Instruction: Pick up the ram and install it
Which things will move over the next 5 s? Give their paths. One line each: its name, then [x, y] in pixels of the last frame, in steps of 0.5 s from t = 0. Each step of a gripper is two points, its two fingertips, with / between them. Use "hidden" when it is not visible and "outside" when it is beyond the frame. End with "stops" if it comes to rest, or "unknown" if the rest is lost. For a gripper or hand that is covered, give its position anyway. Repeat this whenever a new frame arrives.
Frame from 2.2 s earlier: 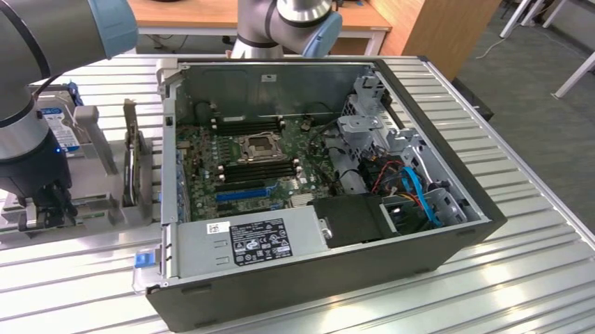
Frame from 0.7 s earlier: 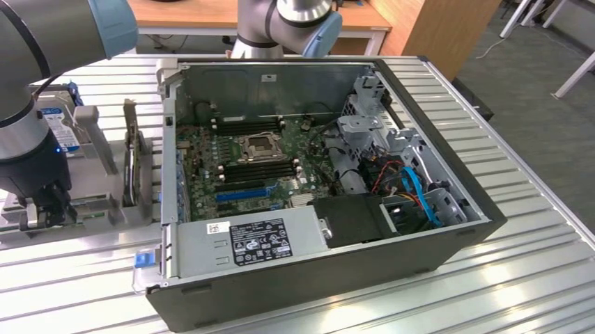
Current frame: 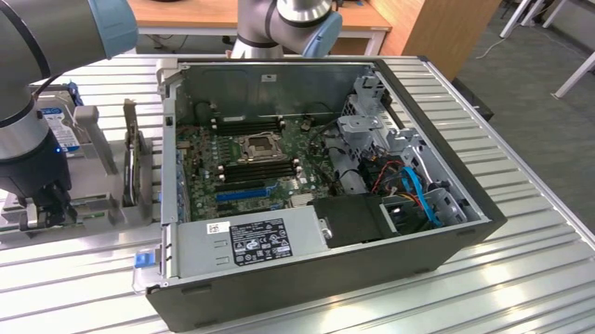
green RAM stick: [52, 225] [52, 225] [52, 225] [50, 224] [49, 222] [47, 219] [45, 216] [43, 213] [40, 210] [38, 207] [36, 204]
black robot gripper: [66, 224]/[66, 221] [65, 224]/[65, 221] [65, 223]/[65, 220] [63, 222]/[64, 219] [62, 220]/[63, 217] [61, 217]/[61, 214] [59, 215]/[60, 212] [57, 212]/[58, 210] [54, 208]/[55, 206] [52, 205]/[53, 202] [50, 202]/[51, 199]

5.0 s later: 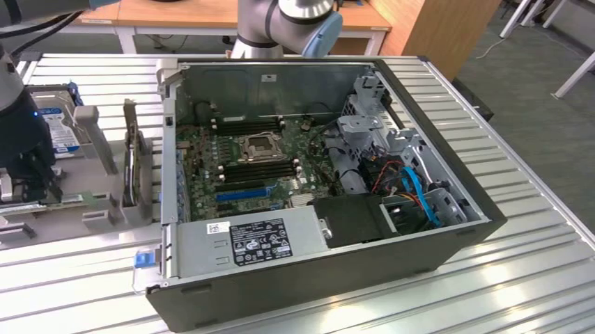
green RAM stick: [36, 204] [34, 201] [31, 197] [29, 194] [26, 191] [24, 187] [21, 183] [18, 180] [15, 175] [12, 171] [8, 166]
black robot gripper: [50, 202]/[51, 199] [47, 199]/[48, 196] [45, 196]/[46, 193] [42, 192]/[43, 189] [39, 189]/[40, 186] [36, 185]/[37, 182] [33, 181]/[34, 178] [30, 178]/[31, 175] [26, 173]/[27, 171] [22, 168]/[23, 165] [19, 163]/[20, 161]

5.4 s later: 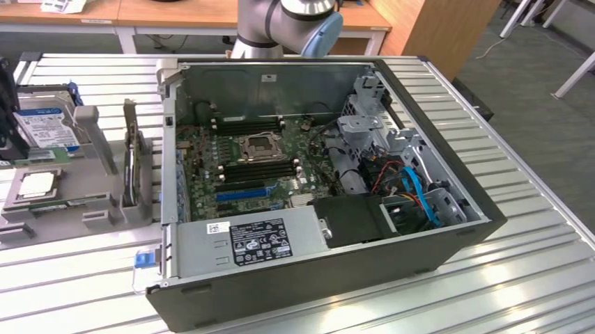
green RAM stick: [6, 161] [2, 156] [0, 151] [0, 147] [0, 143] [0, 139] [0, 134] stops
black robot gripper: [16, 160]/[17, 157] [12, 154]/[13, 152] [8, 149]/[9, 147] [5, 145]/[5, 142] [1, 141]/[2, 138] [0, 137]/[1, 134] [0, 133]/[0, 130] stops

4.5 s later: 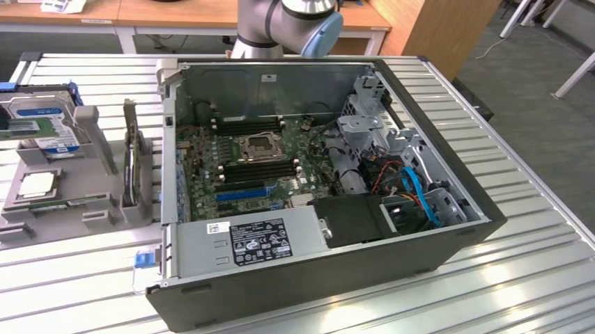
green RAM stick: [0, 132] [0, 131] [0, 131] [1, 130] [5, 130] [12, 129] [21, 129] [29, 128] [37, 128] [46, 127] [59, 127]
black robot gripper: [0, 130]/[0, 127] [2, 129]/[3, 127] [7, 129]/[8, 126] [15, 128]/[16, 126] [23, 128]/[24, 125] [31, 127]/[32, 124] [39, 127]/[40, 124] [48, 126]/[49, 123] [57, 126]/[58, 123] [65, 125]/[66, 123] [79, 125]/[80, 122]

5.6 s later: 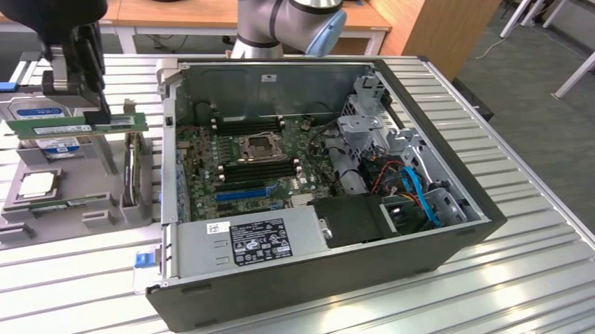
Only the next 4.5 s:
green RAM stick: [79, 126] [90, 126] [101, 125] [111, 124] [121, 123] [131, 122] [141, 122] [151, 122] [163, 121] [174, 121]
black robot gripper: [99, 123]/[99, 121] [110, 123]/[111, 120] [120, 122]/[121, 119] [130, 122]/[131, 119] [141, 121]/[142, 118] [151, 121]/[152, 118] [161, 120]/[162, 117] [171, 120]/[172, 117] [182, 119]/[183, 116] [192, 119]/[193, 116]

